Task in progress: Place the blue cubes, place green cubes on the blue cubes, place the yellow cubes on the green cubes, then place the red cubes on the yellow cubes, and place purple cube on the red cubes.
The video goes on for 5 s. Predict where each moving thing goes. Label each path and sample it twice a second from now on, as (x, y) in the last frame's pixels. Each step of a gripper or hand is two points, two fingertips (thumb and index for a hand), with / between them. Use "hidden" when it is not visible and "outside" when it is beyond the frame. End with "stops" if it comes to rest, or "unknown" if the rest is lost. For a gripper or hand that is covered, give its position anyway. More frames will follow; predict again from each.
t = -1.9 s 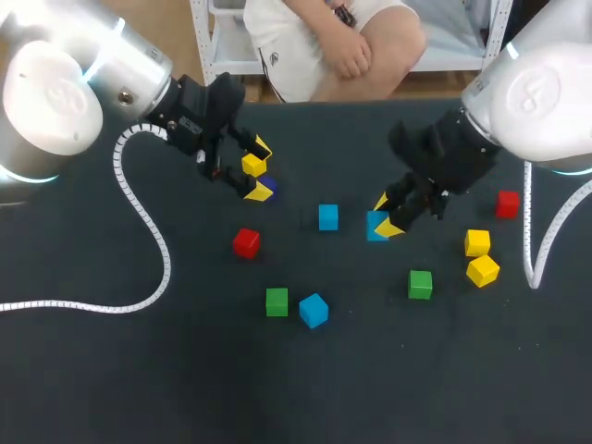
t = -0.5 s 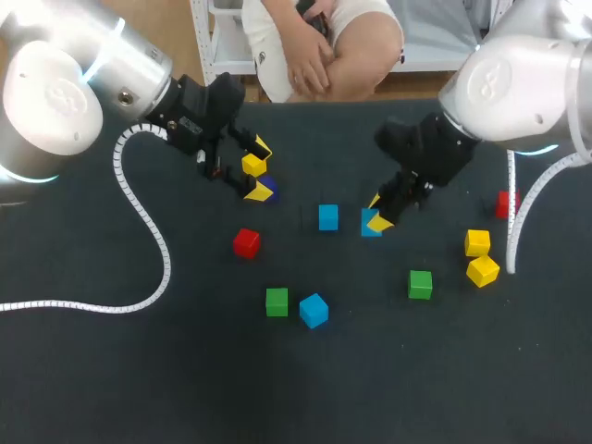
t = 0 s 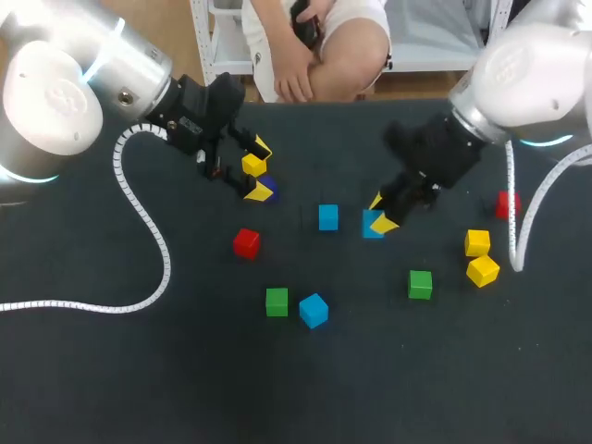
blue cube: (373, 224) (376, 223) (373, 225) (373, 226) (370, 223) (366, 221) (362, 220) (356, 217) stops
hand on the left: (316, 63)/(311, 97) (320, 63)/(325, 99) (322, 58)/(324, 86) (323, 54)/(320, 79) (311, 73)/(304, 94) (338, 84)/(329, 104) (403, 55)/(395, 74) (475, 9)/(467, 26) (461, 20)/(445, 41) (428, 64)/(417, 84) (458, 30)/(446, 52)
hand on the right: (298, 19)/(318, 30) (302, 19)/(324, 28) (308, 15)/(328, 23) (308, 13)/(329, 20) (309, 11)/(331, 18) (330, 14)/(348, 17) (338, 11)/(354, 12) (330, 2)/(346, 4) outside outside (301, 11)/(316, 13)
robot's right gripper: (376, 229)/(373, 218) (379, 228)/(377, 216) (379, 228)/(377, 217) (375, 231)/(373, 220) (372, 233)/(370, 222) (369, 222)/(367, 211) (364, 228)/(361, 217) (359, 222)/(356, 211) stops

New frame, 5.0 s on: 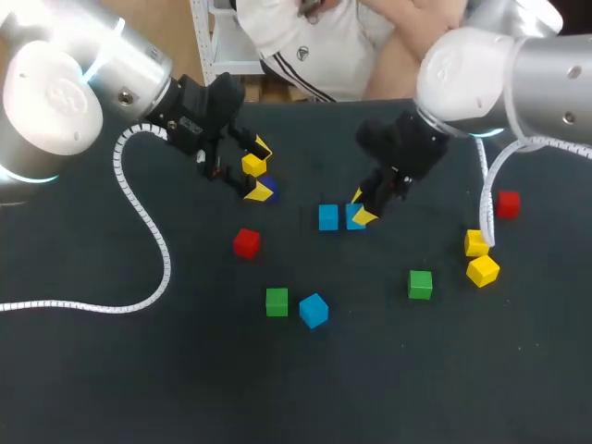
hand on the left: (458, 30)/(446, 52) (450, 37)/(441, 55) (444, 23)/(445, 49) (442, 28)/(445, 51) (441, 25)/(446, 49) (442, 27)/(446, 50) (442, 29)/(445, 52) (443, 31)/(445, 55) (444, 32)/(444, 58) (407, 81)/(401, 97) (415, 87)/(406, 101)

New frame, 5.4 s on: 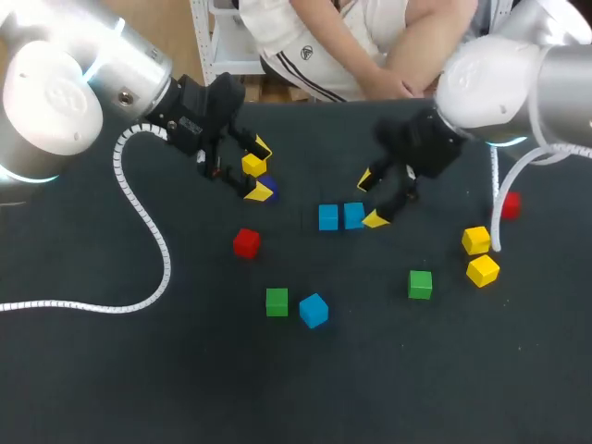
hand on the left: (421, 92)/(410, 104) (431, 80)/(423, 91) (430, 79)/(424, 92) (422, 83)/(416, 97) (432, 61)/(426, 83) (463, 11)/(459, 41) (461, 13)/(457, 44) (459, 15)/(455, 47) (455, 17)/(453, 48) (449, 18)/(451, 48) (444, 19)/(449, 47)
hand on the right: outside (309, 9)/(323, 19) (308, 9)/(322, 19) (307, 9)/(320, 19) (304, 8)/(318, 19) (299, 5)/(315, 16) stops
robot's left gripper: (267, 157)/(267, 194) (267, 157)/(267, 194) (267, 157)/(267, 194) (267, 157)/(267, 194) (267, 157)/(267, 194) (267, 157)/(267, 194) (297, 194)/(310, 227) (302, 278)/(329, 316) (300, 302)/(330, 347) (313, 280)/(345, 317) (313, 293)/(345, 334)
robot's right gripper: (367, 223)/(362, 190) (390, 224)/(387, 190) (415, 226)/(412, 188) (430, 225)/(420, 186) (439, 220)/(427, 183) stops

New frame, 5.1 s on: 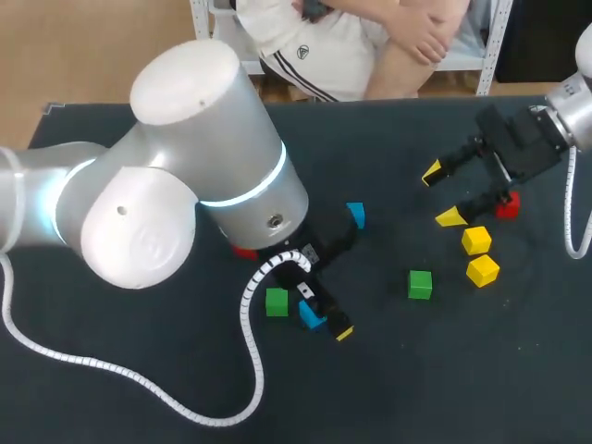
blue cube: (314, 311) (314, 311) (314, 311) (314, 311) (314, 311) (314, 311) (313, 308) (313, 302) (314, 292) (312, 272) (306, 253)
hand on the left: (443, 19)/(449, 47) (423, 44)/(429, 69) (403, 68)/(409, 90) (431, 45)/(432, 71) (455, 23)/(451, 53) outside outside (442, 51)/(438, 71) (436, 49)/(434, 70) (429, 51)/(430, 73) (429, 50)/(430, 73)
robot's left gripper: (311, 292)/(342, 333) (301, 293)/(329, 332) (309, 286)/(333, 326) (303, 295)/(331, 336) (301, 285)/(326, 326) (299, 291)/(325, 331) (299, 290)/(322, 330) (300, 297)/(311, 316) (306, 291)/(312, 306) (305, 267)/(309, 281) (296, 249)/(299, 262)

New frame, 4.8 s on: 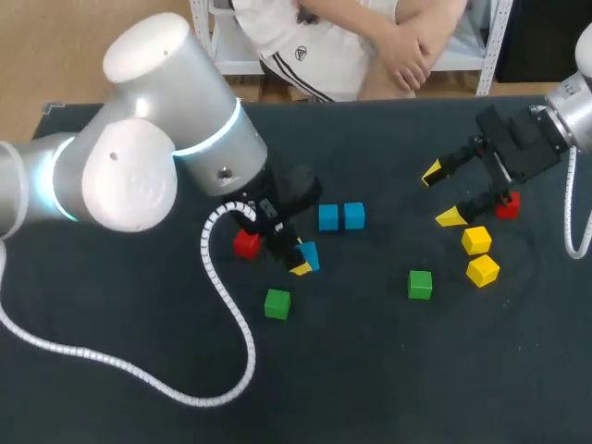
blue cube: (307, 257) (303, 247) (303, 247) (278, 228) (278, 222) (286, 220) (293, 222) (295, 223) (296, 223) (296, 222) (302, 218)
hand on the left: (428, 50)/(429, 73) (429, 51)/(430, 73) (429, 51)/(431, 73) (429, 51)/(431, 73) (429, 51)/(431, 73) (429, 51)/(431, 73) (429, 50)/(431, 74) (428, 48)/(430, 73) (426, 49)/(426, 83) (409, 64)/(408, 94) (456, 16)/(453, 43)
robot's left gripper: (300, 256)/(303, 269) (296, 245)/(299, 258) (296, 245)/(299, 258) (270, 225)/(273, 239) (266, 221)/(269, 234) (284, 217)/(286, 230) (289, 220)/(291, 232) (288, 221)/(291, 233) (289, 221)/(291, 233) (288, 221)/(291, 233) (296, 215)/(298, 227)

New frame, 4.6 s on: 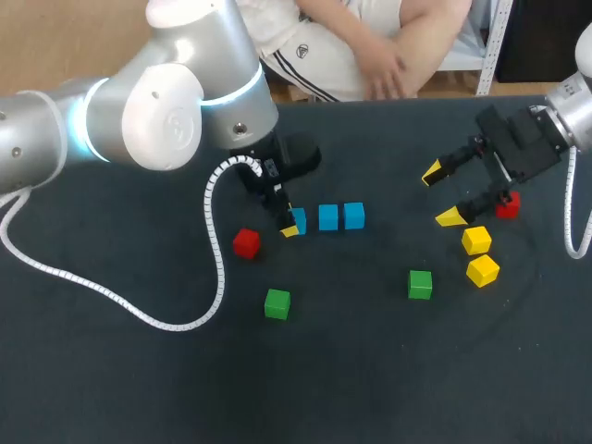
hand on the left: (405, 67)/(404, 96) (469, 4)/(465, 30) (409, 92)/(396, 105) (393, 82)/(385, 99) (387, 69)/(382, 92) (385, 69)/(381, 91) (383, 69)/(380, 89) (383, 66)/(381, 87) stops
hand on the right: (298, 8)/(308, 19) (302, 6)/(316, 19) outside outside (316, 3)/(333, 11) (310, 5)/(330, 15) (304, 6)/(327, 18) (307, 5)/(329, 15) (310, 4)/(333, 12) stops

